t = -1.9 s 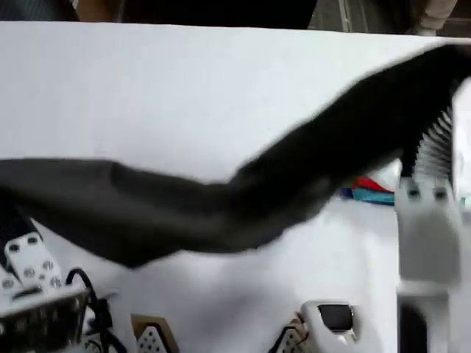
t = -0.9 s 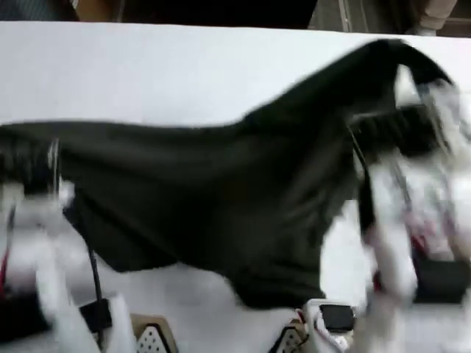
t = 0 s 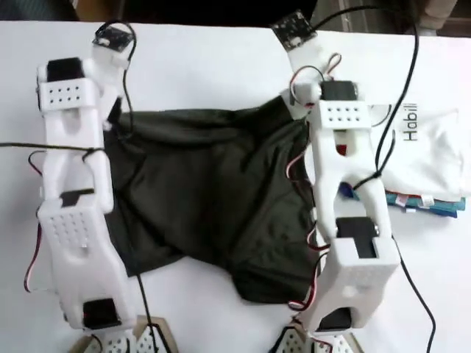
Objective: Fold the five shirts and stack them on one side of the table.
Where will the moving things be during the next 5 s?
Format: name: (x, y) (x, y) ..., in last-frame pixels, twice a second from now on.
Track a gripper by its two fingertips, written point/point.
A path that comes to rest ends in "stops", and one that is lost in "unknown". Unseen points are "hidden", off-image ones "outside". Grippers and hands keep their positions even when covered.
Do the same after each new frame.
dark olive T-shirt: (212, 197) (206, 193) (205, 192) (205, 192) (205, 192) (205, 192) (205, 188) stops
left gripper: (111, 130)/(117, 132) (88, 115)/(94, 116) (68, 129)/(96, 129) (86, 187)/(113, 191) (110, 258)/(135, 266) (126, 270)/(132, 271) (93, 224)/(99, 226) (70, 202)/(85, 203) (67, 207)/(90, 210) (84, 213)/(101, 218) (103, 224)/(111, 227)
right gripper: (288, 115)/(295, 113) (288, 110)/(300, 107) (282, 135)/(309, 126) (290, 196)/(314, 186) (297, 263)/(318, 252) (299, 275)/(318, 265) (301, 267)/(308, 264) (289, 236)/(303, 229) (292, 211)/(307, 204) (302, 207)/(309, 204) (302, 207)/(309, 204)

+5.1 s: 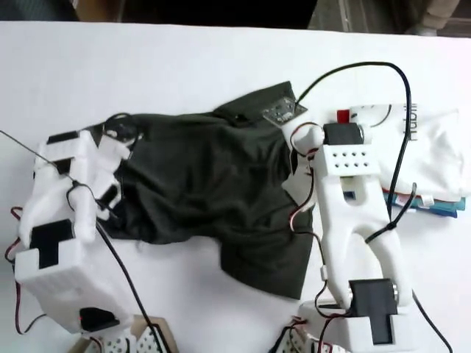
dark olive T-shirt: (206, 187) (206, 186) (188, 179) (188, 179) (188, 180) (188, 180) (188, 180) (188, 180) (188, 180) (188, 180) (188, 172)
left gripper: (107, 225)/(113, 227) (105, 220)/(110, 222) (44, 185)/(50, 187) (50, 198)/(56, 200) (56, 211)/(61, 214) (48, 208)/(58, 216) (50, 206)/(60, 221) (60, 212)/(69, 227) (69, 221)/(74, 226) (69, 222)/(74, 227) (72, 214)/(77, 218)
right gripper: (302, 207)/(309, 204) (302, 207)/(309, 204) (277, 207)/(284, 204) (276, 204)/(282, 201) (274, 201)/(281, 198) (274, 200)/(280, 197) (274, 200)/(280, 197) (274, 200)/(280, 197) (252, 220)/(272, 209) (239, 274)/(254, 261) (251, 247)/(261, 238)

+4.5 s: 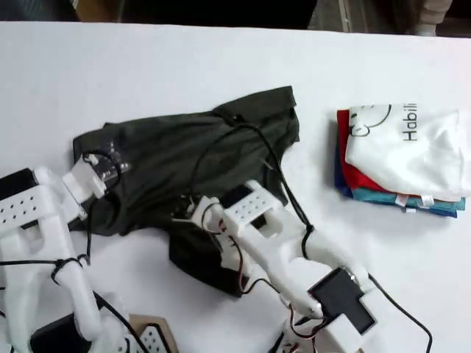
dark olive T-shirt: (188, 180) (188, 172) (188, 163) (188, 162) (188, 162) (187, 155) (182, 138) (183, 134) (187, 157) (188, 172) (188, 173)
left gripper: (69, 222)/(74, 227) (72, 214)/(77, 218) (74, 207)/(79, 210) (74, 203)/(80, 206) (74, 201)/(80, 205) (68, 188)/(73, 192) (51, 155)/(57, 158) (55, 156)/(60, 159) (84, 211)/(89, 215) (93, 238)/(105, 248) (84, 233)/(102, 253)
right gripper: (239, 274)/(254, 261) (251, 247)/(261, 238) (262, 220)/(269, 216) (253, 232)/(266, 222) (256, 238)/(267, 229) (266, 207)/(272, 203) (271, 138)/(278, 134) (279, 104)/(287, 100) (284, 122)/(291, 118) (283, 141)/(290, 138) (283, 143)/(290, 139)

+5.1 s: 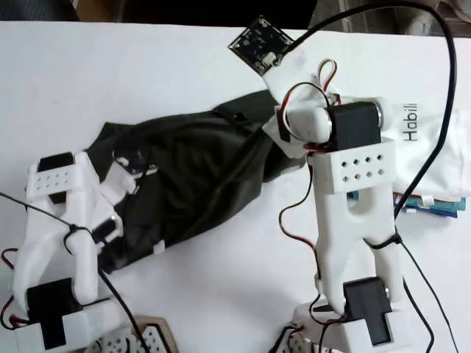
dark olive T-shirt: (188, 173) (188, 173) (188, 173) (188, 173) (188, 173) (188, 173) (188, 173) (188, 172) (187, 141) (206, 112) (231, 199)
left gripper: (82, 232)/(102, 254) (81, 232)/(99, 252) (80, 232)/(97, 249) (80, 232)/(95, 249) (80, 234)/(93, 249) (85, 238)/(95, 249) (89, 243)/(96, 249) (88, 231)/(93, 235) (60, 173)/(66, 177) (35, 138)/(43, 140) (13, 172)/(16, 169)
right gripper: (283, 143)/(290, 139) (282, 143)/(289, 139) (281, 143)/(288, 139) (280, 143)/(288, 139) (280, 143)/(288, 139) (280, 143)/(288, 139) (280, 143)/(288, 139) (278, 138)/(286, 135) (285, 85)/(292, 82) (343, 53)/(352, 50) (412, 132)/(423, 130)

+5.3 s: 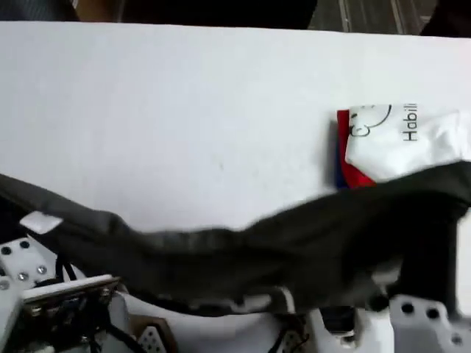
dark olive T-shirt: (247, 252) (219, 184) (227, 194) (234, 203) (228, 201) (219, 197) (211, 187) (206, 159) (205, 163) (211, 190) (215, 201)
left gripper: (0, 193)/(0, 185) (15, 109)/(22, 107) (8, 120)/(14, 117) (1, 131)/(5, 127) (13, 127)/(18, 124) (30, 120)/(35, 117) (47, 107)/(53, 106) (66, 74)/(73, 74) (75, 79)/(82, 79) (93, 128)/(100, 129) (96, 187)/(103, 189)
right gripper: (453, 180)/(465, 179) (400, 114)/(413, 113) (417, 142)/(430, 140) (434, 169)/(447, 167) (407, 144)/(420, 143) (370, 106)/(382, 105) (333, 73)/(344, 71) (300, 58)/(308, 56) (297, 62)/(304, 60) (293, 108)/(301, 106) (303, 155)/(310, 153)

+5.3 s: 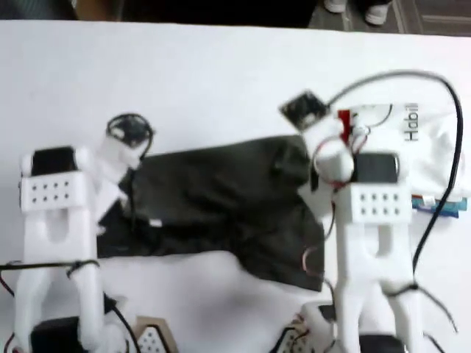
left gripper: (99, 230)/(105, 233) (105, 246)/(111, 249) (107, 254)/(116, 259) (97, 246)/(116, 256) (81, 215)/(104, 225) (85, 190)/(105, 194) (91, 174)/(101, 176) (91, 155)/(97, 156) (91, 149)/(105, 150) (99, 151)/(113, 151) (107, 147)/(114, 148)
right gripper: (311, 207)/(318, 204) (322, 243)/(329, 241) (328, 267)/(337, 265) (329, 262)/(344, 261) (326, 229)/(352, 226) (289, 191)/(311, 184) (290, 193)/(302, 189) (290, 193)/(297, 190) (286, 193)/(293, 190) stops

